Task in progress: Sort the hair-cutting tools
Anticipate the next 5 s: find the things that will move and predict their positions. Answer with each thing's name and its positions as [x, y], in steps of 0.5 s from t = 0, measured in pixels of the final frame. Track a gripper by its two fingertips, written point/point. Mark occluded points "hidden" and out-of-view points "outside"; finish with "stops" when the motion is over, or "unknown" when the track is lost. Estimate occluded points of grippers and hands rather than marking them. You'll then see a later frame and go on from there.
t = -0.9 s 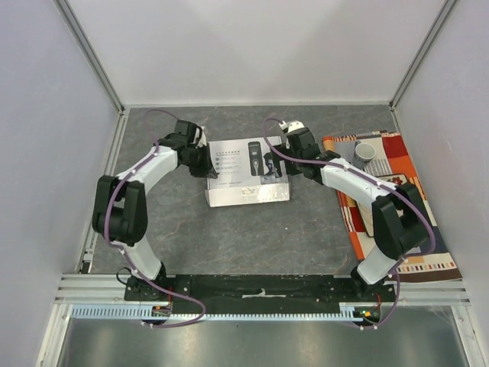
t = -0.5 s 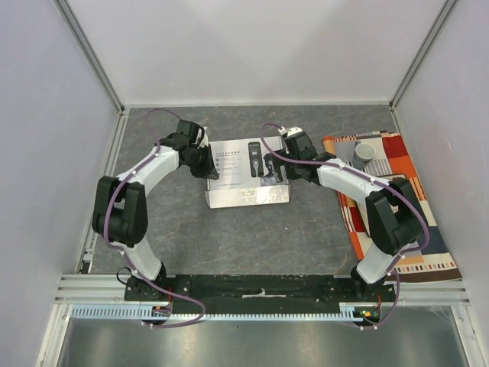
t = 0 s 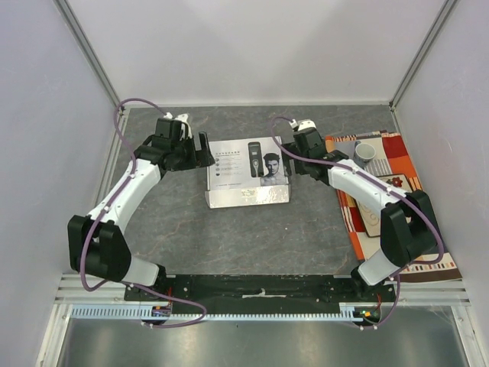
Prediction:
robot's left gripper: [190, 165]/[213, 161] [177, 185]/[197, 178] [192, 192]/[198, 190] [196, 189]/[203, 186] [199, 190]/[206, 187] [202, 193]/[209, 191] [204, 196]/[209, 194] [208, 200]/[211, 199] [208, 200]/[211, 199] [205, 200]/[209, 199] [200, 186]/[205, 185]
robot's right gripper: [289, 167]/[314, 163] [302, 170]/[327, 171] [298, 176]/[322, 177] [293, 178]/[316, 179] [291, 181]/[314, 181] [291, 185]/[314, 185] [291, 190]/[314, 189] [289, 193]/[312, 192] [288, 195]/[311, 194] [288, 193]/[311, 193] [294, 185]/[318, 184]

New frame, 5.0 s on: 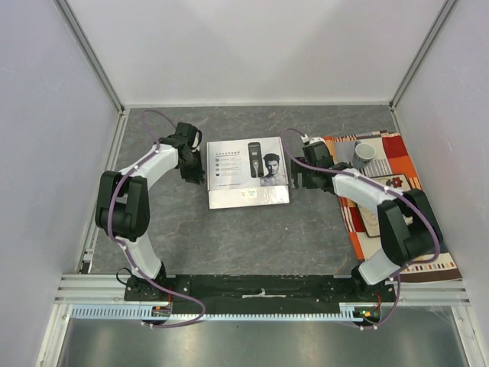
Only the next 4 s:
white hair clipper box: [248, 172] [248, 173] [248, 173] [248, 174] [248, 175] [248, 179] [248, 182] [251, 186] [251, 187]
robot's left gripper: [200, 183]/[204, 182] [211, 128]/[215, 128] [234, 126]/[239, 125] [243, 139]/[248, 139] [244, 143]/[249, 143] [242, 150]/[246, 150] [241, 149]/[245, 149] [238, 151]/[245, 151] [215, 126]/[238, 128]
robot's right gripper: [295, 182]/[319, 182] [267, 186]/[292, 179] [244, 216]/[267, 206] [234, 205]/[259, 201] [241, 203]/[266, 201] [244, 206]/[268, 205] [243, 207]/[267, 204] [251, 204]/[276, 197] [268, 150]/[296, 147]

